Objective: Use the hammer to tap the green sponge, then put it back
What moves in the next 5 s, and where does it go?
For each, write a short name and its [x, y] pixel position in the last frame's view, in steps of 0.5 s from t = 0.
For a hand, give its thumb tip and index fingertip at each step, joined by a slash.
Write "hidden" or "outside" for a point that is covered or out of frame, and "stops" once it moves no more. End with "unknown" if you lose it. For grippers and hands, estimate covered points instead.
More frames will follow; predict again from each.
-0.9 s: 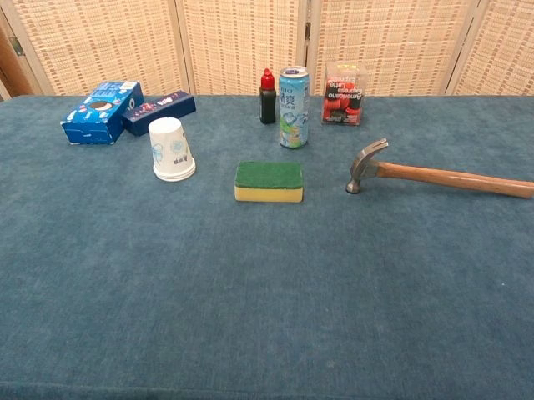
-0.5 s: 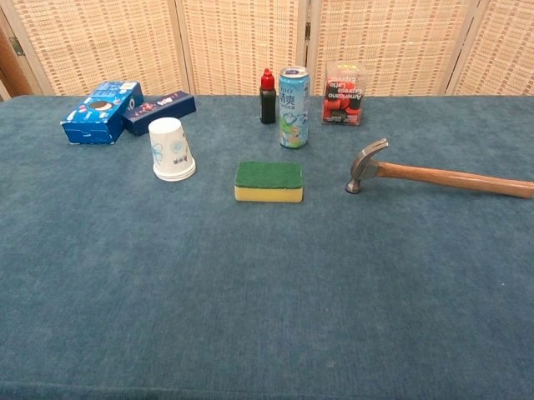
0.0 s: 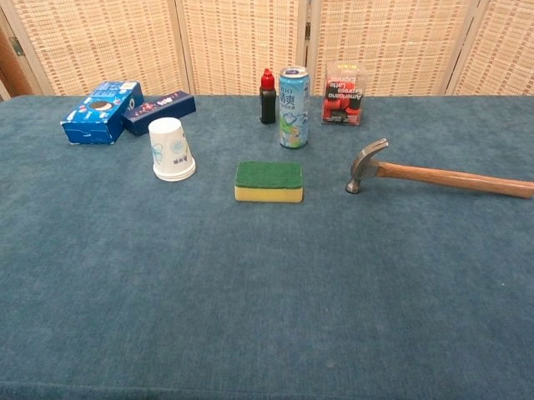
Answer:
claw hammer with wooden handle: [437, 175] [437, 175] [437, 175] [437, 175] [437, 175] [437, 175] [437, 174] [437, 170] [436, 152] [426, 127] [383, 126]
five-fingered robot hand: outside [528, 145]/[488, 109] [467, 152]/[438, 125] [424, 169]/[401, 149] [408, 179]/[388, 164] [405, 179]/[390, 165] [405, 177]/[393, 176] [406, 170]/[394, 180] [407, 150]/[393, 161] [401, 125]/[385, 137] [356, 130]/[345, 141]

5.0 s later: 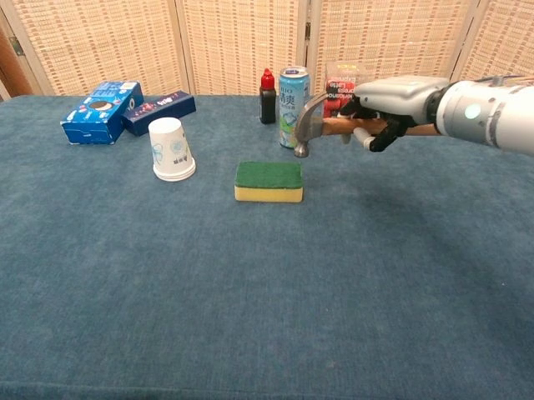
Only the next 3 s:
claw hammer with wooden handle: [383, 126] [352, 142] [360, 122] [359, 129] [388, 114] [440, 139] [445, 183]
five-fingered robot hand: [356, 130]/[345, 141] [328, 149]/[320, 157] [335, 126]/[325, 137] [334, 134]/[324, 144] [360, 117]/[348, 127] [411, 141]/[400, 150] [416, 173]/[390, 113]

